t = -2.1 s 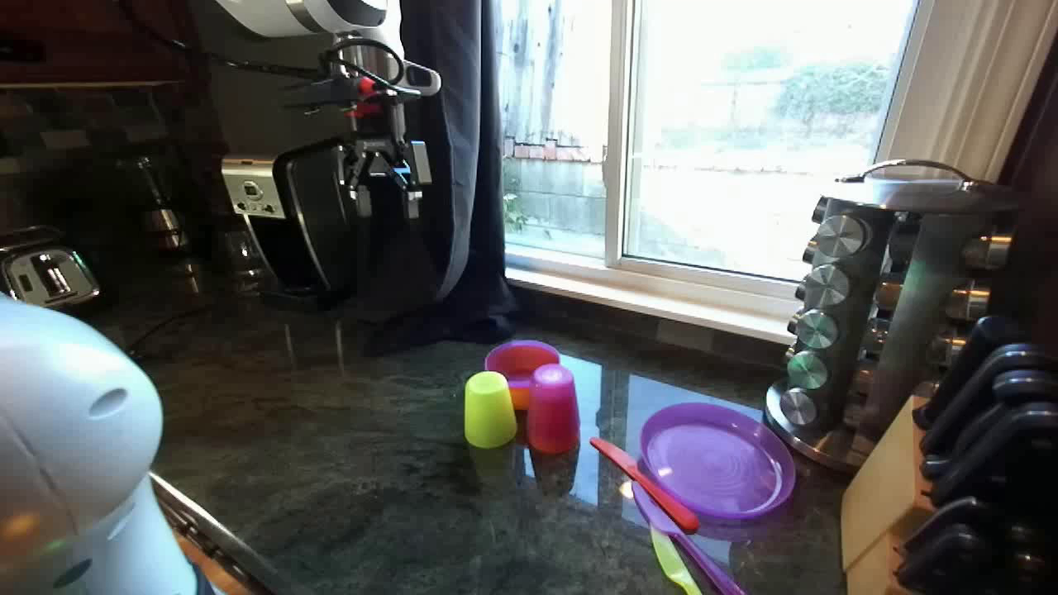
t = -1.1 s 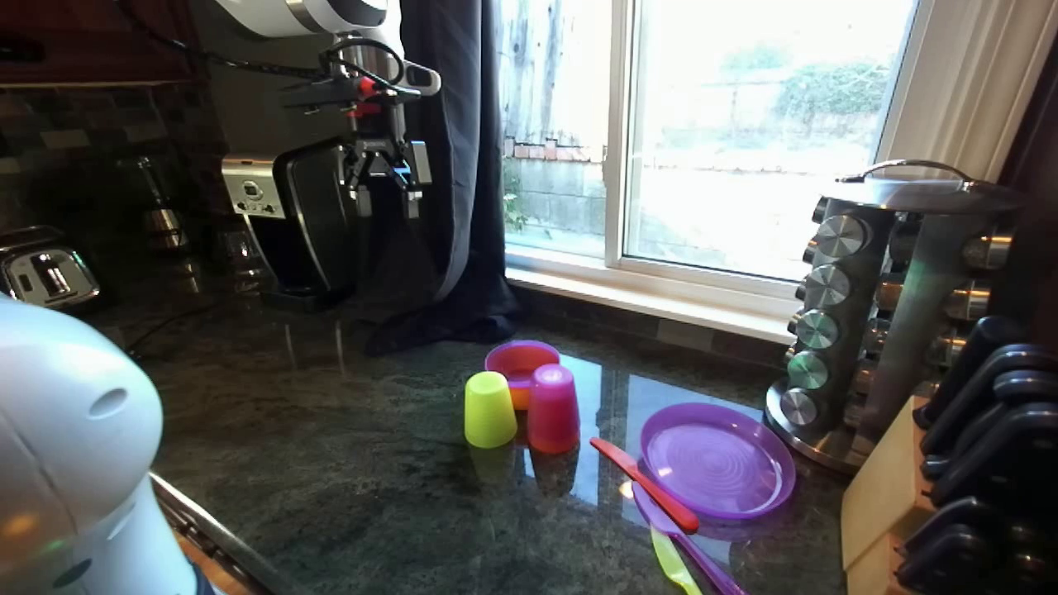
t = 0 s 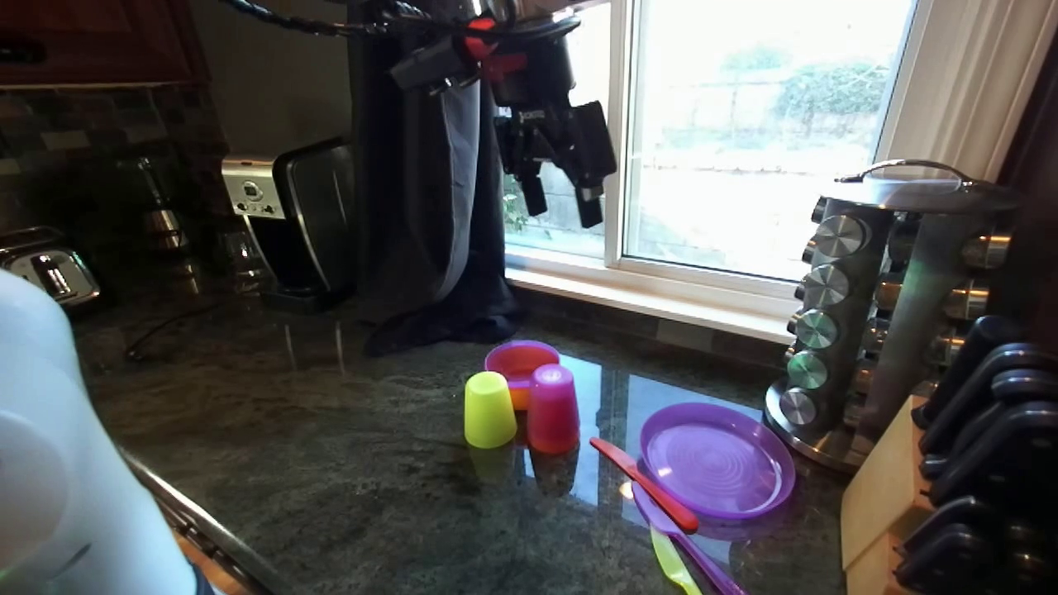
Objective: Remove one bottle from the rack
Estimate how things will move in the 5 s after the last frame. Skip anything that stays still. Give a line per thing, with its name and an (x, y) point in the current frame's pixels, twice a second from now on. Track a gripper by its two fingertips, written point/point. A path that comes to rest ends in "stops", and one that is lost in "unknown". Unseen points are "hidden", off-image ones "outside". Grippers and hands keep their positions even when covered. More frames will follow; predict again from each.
gripper: (595, 224)/(544, 215) (692, 200)/(621, 195) (694, 193)/(623, 187) (777, 195)/(702, 180) (851, 196)/(759, 189) (860, 231)/(768, 222) (860, 232)/(769, 222) (883, 238)/(792, 231) (869, 251)/(814, 246) stops

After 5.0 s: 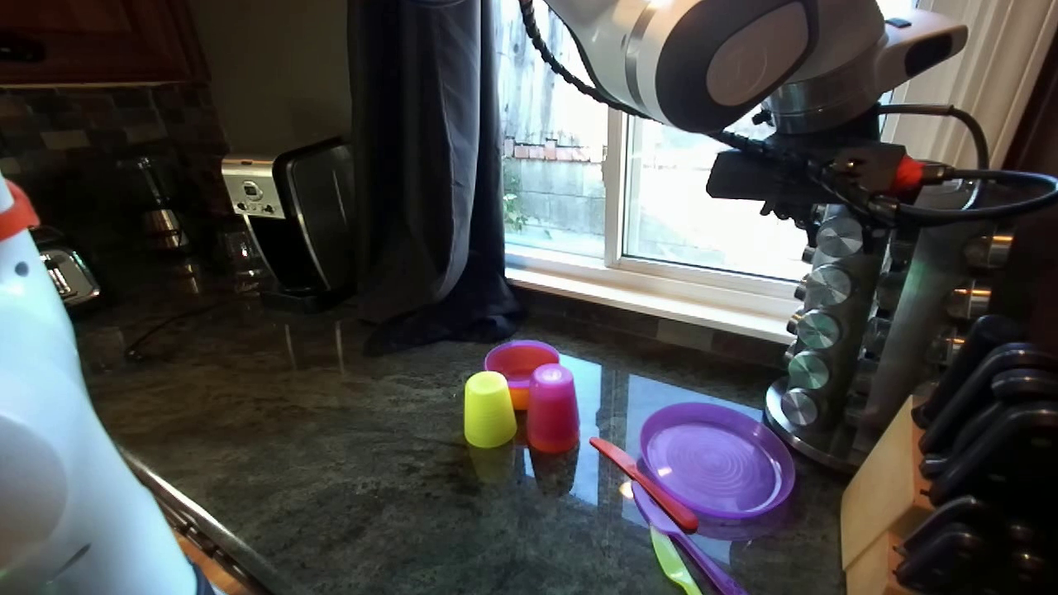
clear spice bottle with silver lid: (855, 241) (855, 244) (850, 245) (848, 247) (845, 248) (838, 249) (827, 251) (815, 254) (816, 254) (822, 253) (828, 255)
steel revolving spice rack: (888, 324) (889, 324) (889, 324) (889, 324) (889, 325) (884, 327) (876, 330) stops
purple plastic plate: (716, 461) (716, 461) (716, 461) (716, 461) (716, 461) (712, 461) (703, 460) (694, 460) stops
gripper: (868, 250)/(819, 245) (870, 254)/(820, 249) (862, 255)/(812, 248) (862, 259)/(812, 250) (858, 260)/(809, 250) (848, 265)/(799, 254) (839, 260)/(789, 249) (829, 268)/(779, 256) (823, 272)/(773, 259) (836, 267)/(784, 257) (854, 268)/(797, 263)

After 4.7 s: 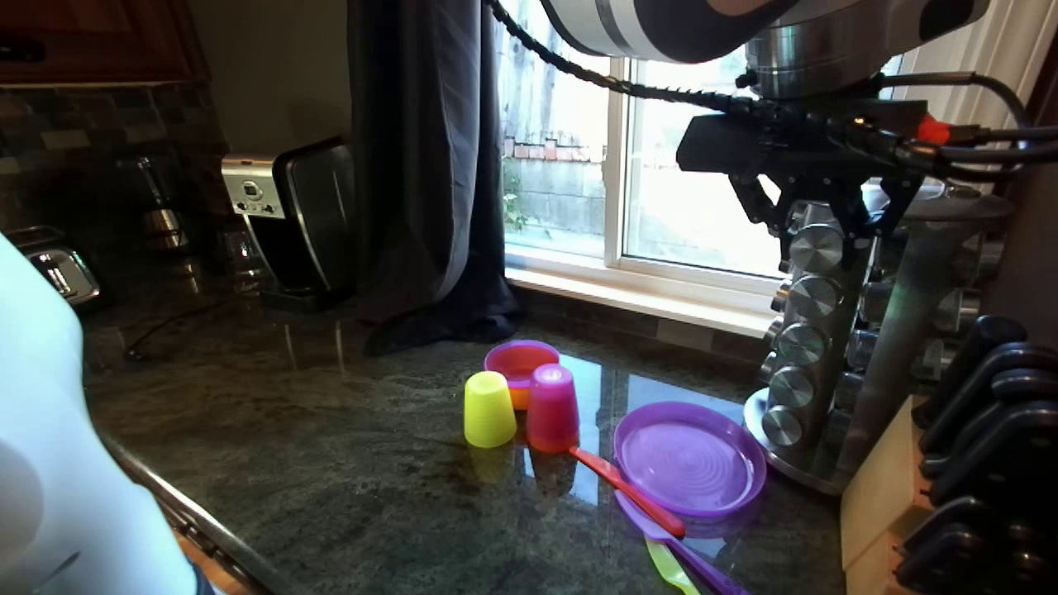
clear spice bottle with silver lid: (825, 253) (831, 256) (826, 261) (810, 267) (761, 272) (701, 280) (668, 305) (649, 325) (657, 333) (664, 342) (670, 353)
gripper: (847, 265)/(792, 258) (858, 269)/(800, 265) (861, 272)/(802, 271) (834, 285)/(773, 280) (788, 300)/(730, 288) (724, 290)/(672, 274) (666, 310)/(621, 292) (667, 330)/(626, 308) (671, 330)/(630, 309) (695, 325)/(645, 315) (715, 343)/(663, 335)

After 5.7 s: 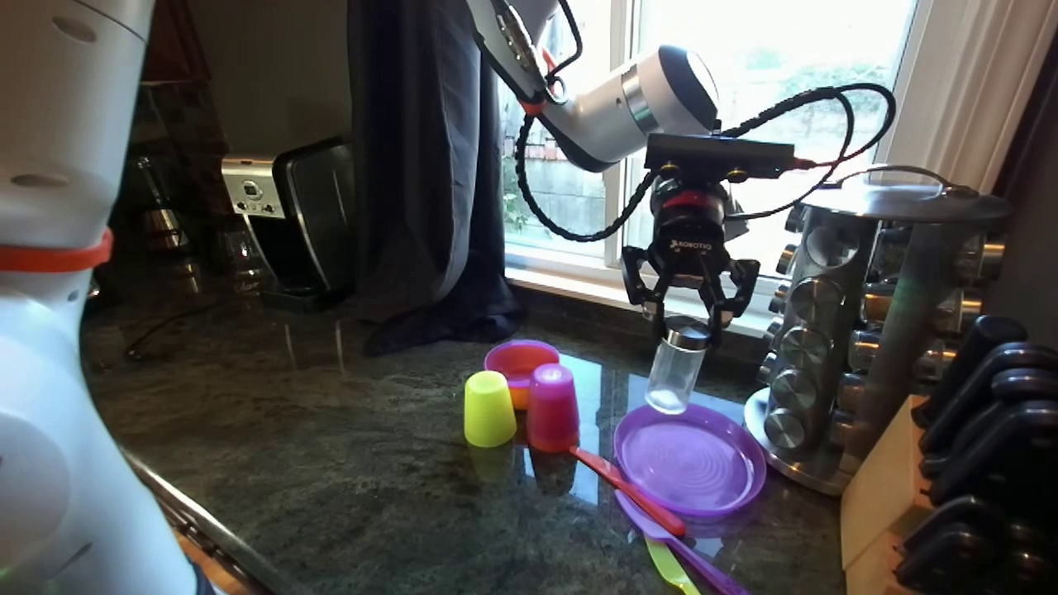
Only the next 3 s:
clear spice bottle with silver lid: (678, 367) (685, 387) (692, 408) (694, 416) (693, 423) stops
gripper: (715, 349)/(665, 342) (703, 350)/(659, 353) (720, 387)/(683, 393) (723, 394)/(688, 401) (718, 404)/(684, 411) (725, 387)/(663, 398) (686, 331)/(616, 336)

